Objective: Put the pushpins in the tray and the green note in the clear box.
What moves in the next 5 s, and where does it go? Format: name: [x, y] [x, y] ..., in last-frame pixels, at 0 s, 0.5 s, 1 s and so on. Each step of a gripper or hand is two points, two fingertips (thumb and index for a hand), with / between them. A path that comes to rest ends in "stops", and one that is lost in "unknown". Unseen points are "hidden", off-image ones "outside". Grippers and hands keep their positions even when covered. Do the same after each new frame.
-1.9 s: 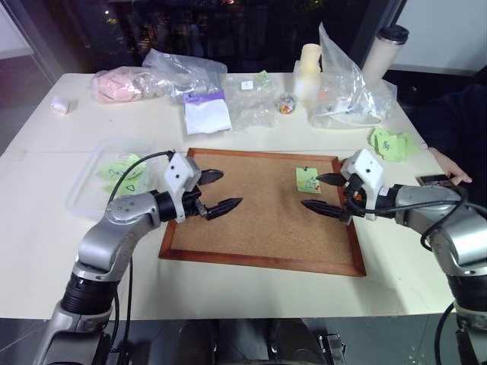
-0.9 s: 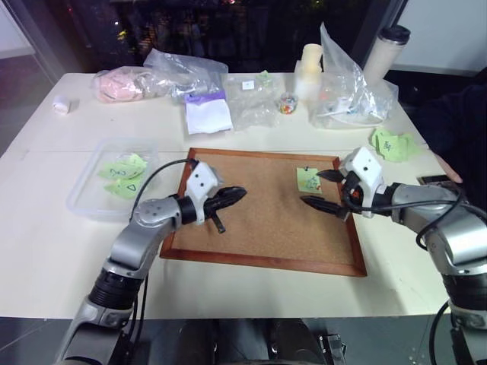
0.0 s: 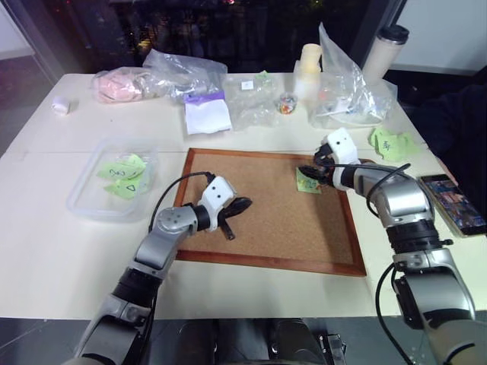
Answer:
right gripper: [298, 168]/[307, 166] [299, 166]/[306, 164] [301, 164]/[305, 162] [304, 155]/[307, 154] [323, 161]/[327, 158] [341, 166]/[346, 162] [338, 171]/[348, 165] [325, 177]/[336, 171] [312, 184]/[324, 177] [310, 189]/[320, 184] [311, 189]/[317, 185]

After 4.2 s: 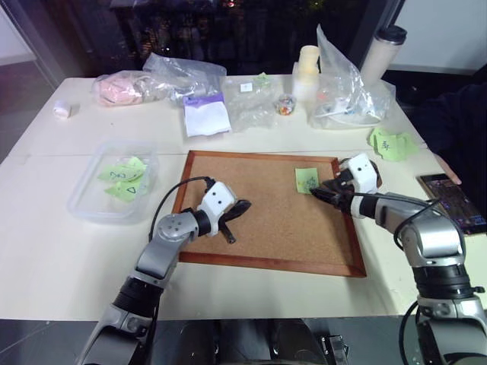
right gripper: [309, 189]/[321, 182] [310, 189]/[319, 184] [312, 189]/[316, 186] [313, 189]/[315, 187] [312, 189]/[317, 185] [309, 188]/[317, 182] [307, 188]/[316, 182] [310, 189]/[316, 185] [320, 177]/[322, 174] [340, 166]/[344, 161] [343, 176]/[350, 168]

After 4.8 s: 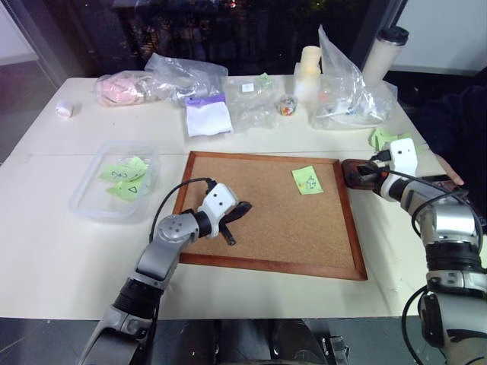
green paper note: [307, 180] [307, 180] [306, 180] [306, 180] [306, 180] [306, 180] [307, 176] [302, 169] [294, 173] [290, 176] [286, 182]
left gripper: [253, 205]/[250, 203] [252, 205]/[249, 203] [252, 205]/[249, 203] [251, 205]/[248, 203] [251, 205]/[248, 203] [252, 205]/[249, 203] [252, 205]/[249, 203] [255, 202]/[251, 199] [273, 168]/[254, 166] [291, 171]/[270, 170] [285, 178]/[278, 176]
right gripper: [350, 176]/[357, 167] [332, 176]/[340, 168] [315, 176]/[323, 169] [294, 182]/[304, 177] [294, 188]/[302, 181] [297, 186]/[300, 183] [299, 180]/[301, 179] [294, 176]/[296, 174] [286, 181]/[288, 178] stops
human hand: [452, 179]/[463, 183] [451, 179]/[463, 183] [451, 179]/[462, 183] [450, 179]/[460, 184] [450, 179]/[460, 186] [449, 177]/[455, 181] [450, 176]/[455, 182] [450, 177]/[455, 181] [449, 175]/[453, 179] outside [449, 177]/[459, 187]

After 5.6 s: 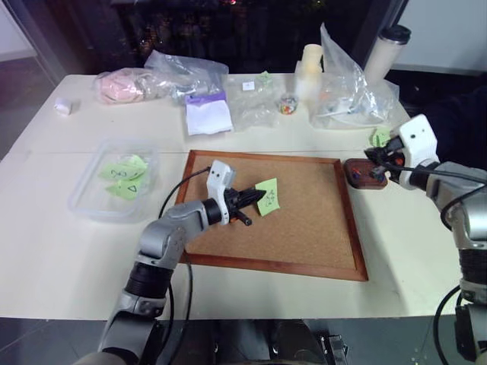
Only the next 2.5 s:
green paper note: [267, 197] [253, 201] [226, 179] [190, 150] [147, 164] [123, 173]
left gripper: [266, 192]/[264, 191] [252, 196]/[250, 194] [225, 173]/[222, 172] [190, 144]/[184, 142] [157, 149]/[136, 147] [144, 146]/[116, 141]
right gripper: [364, 151]/[368, 150] [371, 165]/[375, 162] [354, 165]/[362, 163] [340, 160]/[350, 156] [304, 175]/[319, 157] [282, 184]/[300, 158]

